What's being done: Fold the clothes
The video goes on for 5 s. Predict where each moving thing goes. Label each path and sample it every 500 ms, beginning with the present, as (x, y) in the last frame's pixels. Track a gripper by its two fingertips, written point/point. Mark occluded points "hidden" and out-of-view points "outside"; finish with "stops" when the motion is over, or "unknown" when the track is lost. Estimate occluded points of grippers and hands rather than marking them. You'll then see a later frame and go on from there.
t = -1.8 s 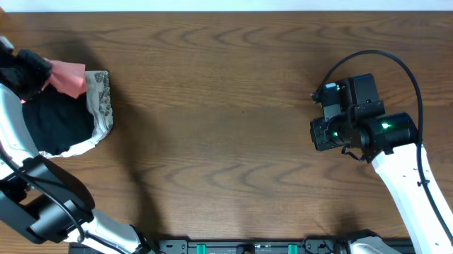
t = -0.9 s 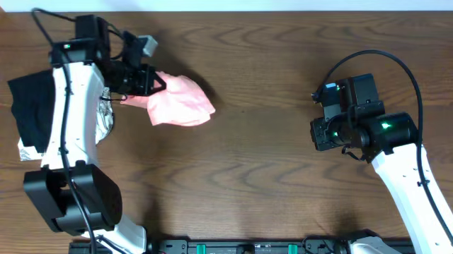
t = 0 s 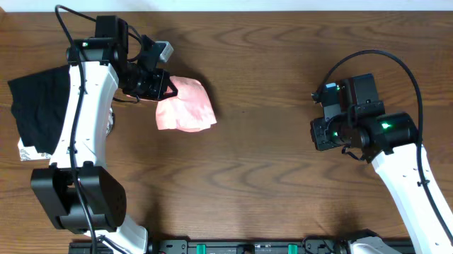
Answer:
pink garment: (180, 102) (182, 95) (115, 38) (61, 60) (20, 42) (38, 68) (60, 70) (101, 55) (196, 68) (205, 92) (215, 115)
robot's left gripper: (174, 92)/(175, 92) (173, 85)/(174, 85) (74, 22)/(75, 22) (25, 74)/(25, 74) (2, 37)/(2, 37) (46, 82)/(47, 82) (55, 57)/(56, 56) (91, 46)/(91, 46) (198, 57)/(198, 57) (232, 100)/(232, 100) (222, 133)/(222, 133)

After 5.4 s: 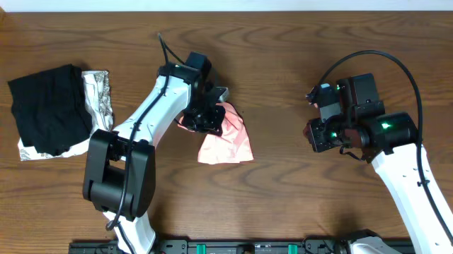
pink garment: (222, 134) (235, 131) (284, 134) (286, 142) (271, 140) (258, 136) (258, 139) (262, 142) (263, 143) (259, 138) (258, 133)
robot's left gripper: (219, 133)/(220, 133) (231, 123)/(232, 124) (290, 123)/(291, 123) (285, 133)/(285, 133) (273, 132)/(273, 132) (254, 129)/(254, 129) (256, 134)/(256, 134) (261, 134)/(262, 134) (261, 134)/(262, 134) (255, 126)/(256, 127) (255, 126)/(255, 126)
robot's right gripper: (304, 132)/(310, 130) (310, 130)/(313, 130) (339, 127)/(343, 127) (355, 121)/(367, 123) (336, 119)/(349, 122) (301, 112)/(313, 116) (278, 116)/(288, 121) (268, 113)/(276, 120) (267, 115)/(274, 125) (267, 116)/(276, 128) (262, 111)/(263, 119)

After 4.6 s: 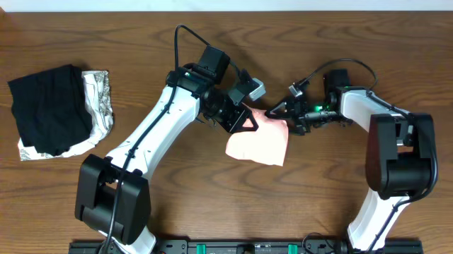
pink garment: (258, 136) (258, 133) (260, 127) (253, 139) (256, 95) (229, 71) (243, 79) (258, 87) stops
robot's left gripper: (255, 126)/(256, 127) (255, 126)/(255, 127) (251, 135)/(251, 136) (250, 141)/(250, 141) (256, 84)/(256, 84) (228, 62)/(228, 61) (231, 69)/(231, 69) (254, 80)/(255, 80) (259, 82)/(260, 82) (261, 83)/(261, 83) (260, 88)/(261, 87)
robot's right gripper: (266, 114)/(273, 127) (263, 113)/(263, 116) (267, 103)/(267, 103) (269, 97)/(270, 104) (288, 106)/(294, 119) (300, 121)/(310, 132) (300, 122)/(310, 133) (295, 136)/(295, 136) (265, 131)/(265, 131) (258, 118)/(258, 118) (260, 104)/(260, 104)

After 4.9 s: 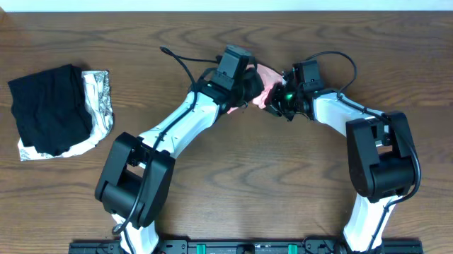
pink garment: (256, 87) (263, 95) (268, 107) (269, 112) (266, 112) (264, 111) stops
robot's left gripper: (260, 86)/(261, 85) (260, 95)/(261, 95) (265, 118)/(266, 117) (258, 120)/(271, 116) (246, 127)/(265, 122) (199, 95)/(220, 86) (218, 111)/(232, 100) (217, 129)/(232, 111) (229, 123)/(245, 103) (233, 133)/(250, 110) (238, 135)/(254, 112)
robot's right gripper: (259, 104)/(259, 104) (281, 103)/(281, 103) (301, 112)/(301, 112) (302, 115)/(302, 115) (303, 117)/(303, 117) (304, 119)/(305, 119) stops

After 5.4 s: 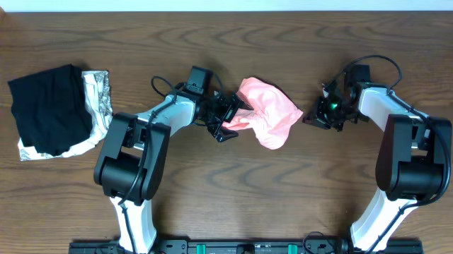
pink garment: (263, 111) (262, 115) (257, 119) (229, 113) (222, 112) (220, 112) (221, 112) (223, 112) (219, 111) (198, 106) (161, 101)
robot's left gripper: (237, 133)/(252, 109) (236, 125)/(243, 114) (229, 129)/(232, 126) (190, 106)/(194, 102) (174, 100)/(182, 94) (173, 110)/(187, 101) (182, 118)/(195, 108) (186, 112)/(199, 103) (192, 108)/(193, 107) (163, 90)/(164, 90) (121, 85)/(122, 85)

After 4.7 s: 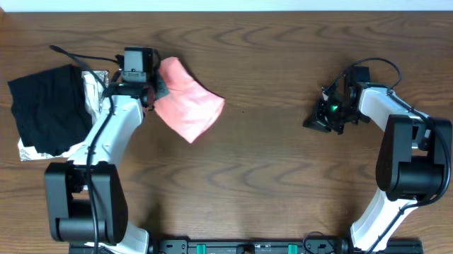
pink garment: (185, 102) (145, 100) (96, 76) (71, 75) (47, 86) (47, 92) stops
robot's left gripper: (147, 88)/(148, 87) (106, 85)/(107, 84) (74, 58)/(75, 58) (34, 64)/(35, 63) (1, 85)/(2, 85) outside/(1, 85) outside/(4, 83) (53, 74)/(87, 56) (143, 66)/(179, 63) (140, 88)/(178, 86) (134, 128)/(172, 124)
robot's right gripper: (304, 125)/(305, 126) (304, 125)/(305, 126) (304, 125)/(305, 126) (304, 126)/(305, 127) (304, 127)/(305, 128) (304, 128)/(305, 128) (304, 128)/(305, 128) (303, 126)/(307, 128) (319, 80)/(350, 85) (325, 94)/(359, 98) (339, 140)/(380, 139)

